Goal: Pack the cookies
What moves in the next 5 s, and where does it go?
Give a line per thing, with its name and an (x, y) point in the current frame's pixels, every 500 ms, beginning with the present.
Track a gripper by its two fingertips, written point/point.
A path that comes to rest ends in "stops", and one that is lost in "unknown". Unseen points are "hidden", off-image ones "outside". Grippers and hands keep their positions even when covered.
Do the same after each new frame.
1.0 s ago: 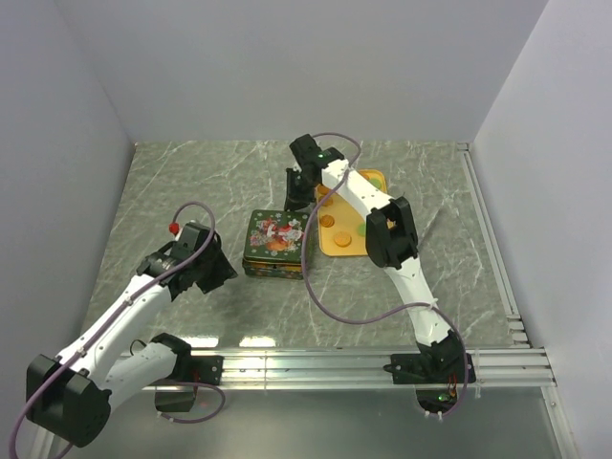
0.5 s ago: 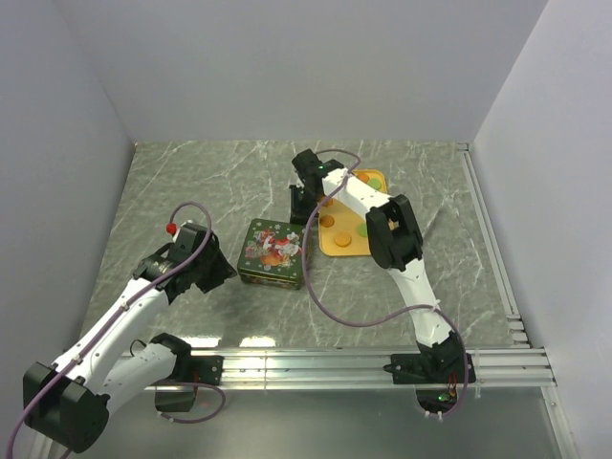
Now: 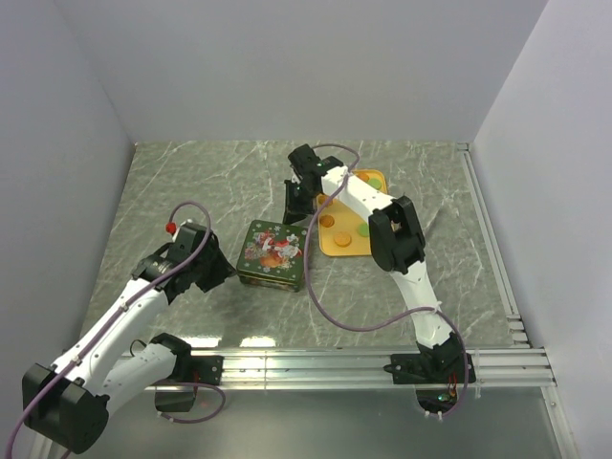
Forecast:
green Christmas tin lid: (274, 251) (272, 255) (272, 257) (271, 257) (270, 257) (270, 257) (271, 257) (275, 257) (278, 258) (280, 259) (289, 262)
square cookie tin base: (274, 260) (273, 263) (273, 264) (273, 264) (273, 264) (273, 264) (273, 264) (274, 264) (277, 266) (279, 266) (289, 269)
robot's left gripper: (223, 279)/(235, 271) (242, 247)/(242, 247) (253, 268)/(253, 268) (246, 254)/(246, 254) (220, 241)/(222, 240) (220, 246)/(223, 245) (238, 250)/(240, 249) (240, 249)/(242, 248) (237, 253)/(248, 247) (236, 258)/(248, 250) (242, 267)/(254, 260)
robot's right gripper: (284, 224)/(286, 225) (287, 229)/(288, 229) (286, 230)/(287, 230) (286, 231)/(287, 231) (315, 202)/(324, 205) (325, 268)/(325, 268) (305, 265)/(305, 265) (307, 267)/(307, 267) (309, 276)/(309, 276) (309, 277)/(309, 277) (322, 269)/(322, 269)

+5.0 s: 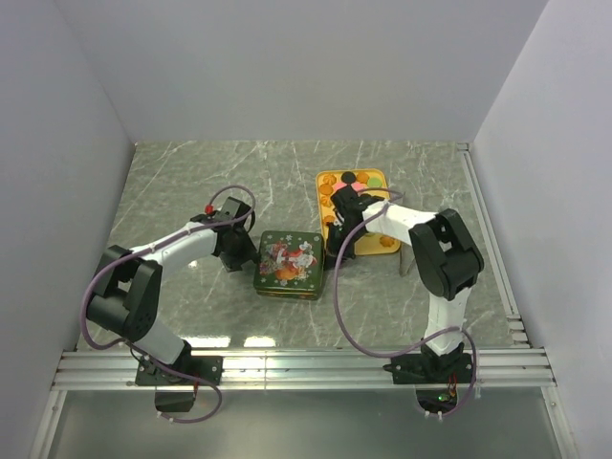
robot's left gripper: (242, 268)/(255, 261) (242, 270)/(258, 262) (243, 270)/(258, 262) (239, 271)/(258, 261) (217, 256)/(239, 243) (181, 234)/(213, 216) (161, 241)/(191, 224) (164, 260)/(194, 245) (165, 239)/(195, 226) (165, 224)/(196, 215) (166, 222)/(197, 213)
robot's right gripper: (323, 268)/(323, 268) (334, 250)/(334, 250) (342, 244)/(342, 244) (341, 240)/(341, 240) (340, 226)/(347, 227) (340, 215)/(359, 214) (370, 227)/(390, 223) (367, 254)/(384, 251) (365, 262)/(381, 259) (359, 267)/(375, 263) (355, 260)/(372, 257)

